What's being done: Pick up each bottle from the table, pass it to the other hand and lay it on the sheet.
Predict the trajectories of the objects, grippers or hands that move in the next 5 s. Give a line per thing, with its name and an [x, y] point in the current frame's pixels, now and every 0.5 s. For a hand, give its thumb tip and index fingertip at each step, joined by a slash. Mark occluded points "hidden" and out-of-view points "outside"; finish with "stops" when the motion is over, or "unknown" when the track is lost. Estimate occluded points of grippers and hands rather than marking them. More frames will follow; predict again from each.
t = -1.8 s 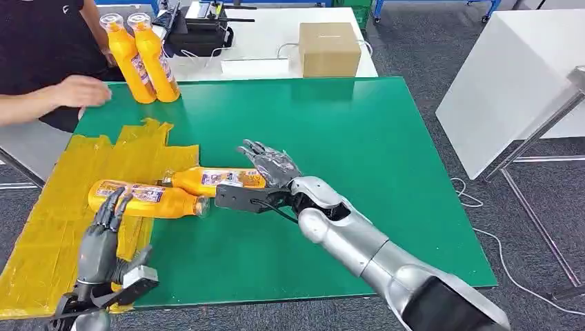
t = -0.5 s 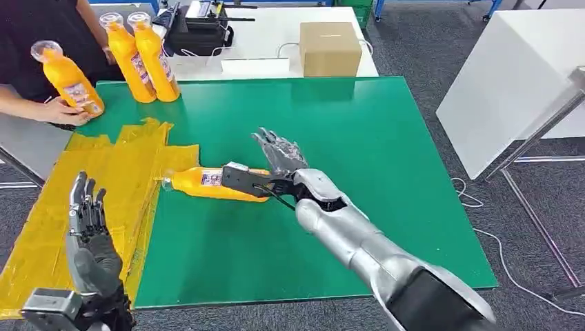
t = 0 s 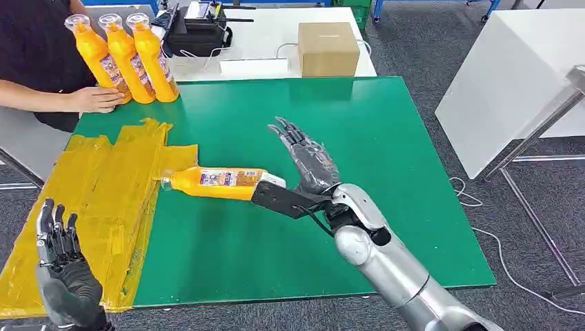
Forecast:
orange bottle with clear cap: [100, 61] [103, 60] [103, 60] [103, 60] [94, 62] [110, 137] [102, 140] [76, 93] [99, 63] [105, 58] [105, 58]
orange bottle with clear cap: [218, 183] [218, 183] [218, 183] [218, 183] [218, 183] [220, 184] [240, 187] [272, 191] [277, 193] stops
left robot hand: [42, 274]/[49, 199] [35, 272]/[37, 191] [50, 255]/[63, 171] [54, 260]/[70, 175] [52, 258]/[71, 175] [51, 260]/[68, 179] [42, 267]/[57, 186] [29, 276]/[40, 194] [23, 277]/[34, 198] [24, 274]/[37, 196] [26, 269]/[41, 193]
right robot hand: [283, 183]/[269, 126] [261, 174]/[254, 126] [239, 171]/[235, 133] [233, 191]/[229, 156] [239, 198]/[239, 167] [241, 199]/[241, 165] [250, 200]/[248, 162] [264, 201]/[259, 159] [287, 201]/[283, 161] [298, 205]/[294, 168] [304, 210]/[301, 175]
human hand: [114, 90]/[124, 95] [80, 52]/[85, 58] [97, 89]/[103, 93] [99, 78]/[107, 83] [60, 20]/[69, 35] [76, 107]/[73, 118] [64, 110]/[59, 120] [34, 56]/[33, 68] [76, 21]/[79, 31] outside outside

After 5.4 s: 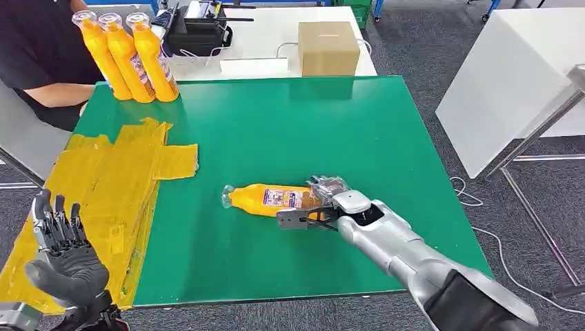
orange bottle with clear cap: [278, 199] [277, 200] [275, 201] [275, 201] [272, 171] [273, 130] [235, 152] [174, 188] [150, 206] [126, 224] [110, 241]
left robot hand: [27, 266]/[45, 190] [37, 258]/[56, 185] [46, 249]/[68, 179] [48, 247]/[71, 178] [44, 260]/[64, 189] [31, 273]/[48, 203] [63, 256]/[69, 203] [111, 243]/[93, 197] [128, 242]/[99, 192] [144, 240]/[105, 187] [148, 246]/[102, 191]
right robot hand: [309, 214]/[306, 181] [309, 215]/[306, 183] [309, 216]/[306, 184] [309, 216]/[306, 185] [311, 195]/[312, 160] [314, 165]/[317, 120] [287, 182]/[280, 136] [241, 212]/[225, 164] [223, 230]/[205, 182] [204, 247]/[185, 200] [191, 261]/[171, 214]

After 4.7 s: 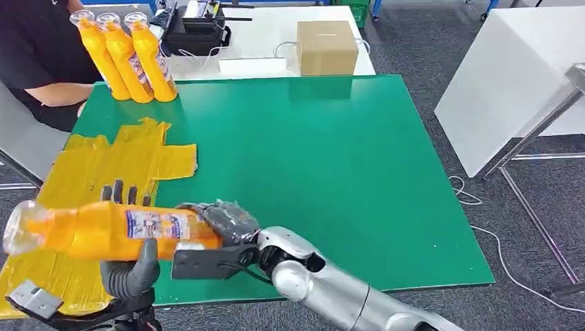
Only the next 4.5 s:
orange bottle with clear cap: [117, 231] [106, 247] [109, 250] [105, 252] [98, 254] [99, 250] [104, 241] [108, 229] [114, 220] [119, 221]
left robot hand: [151, 240]/[107, 186] [145, 251]/[99, 194] [146, 255]/[111, 214] [145, 254]/[107, 219] [144, 251]/[98, 220] [140, 250]/[102, 218] [135, 250]/[113, 213] [131, 245]/[120, 204] [135, 234]/[116, 194] [140, 232]/[117, 196]
right robot hand: [197, 254]/[177, 207] [187, 266]/[167, 219] [191, 268]/[170, 222] [213, 263]/[207, 206] [238, 255]/[252, 185] [261, 246]/[271, 176] [283, 235]/[272, 174] [299, 227]/[271, 173] [297, 229]/[269, 176] [298, 231]/[271, 180]

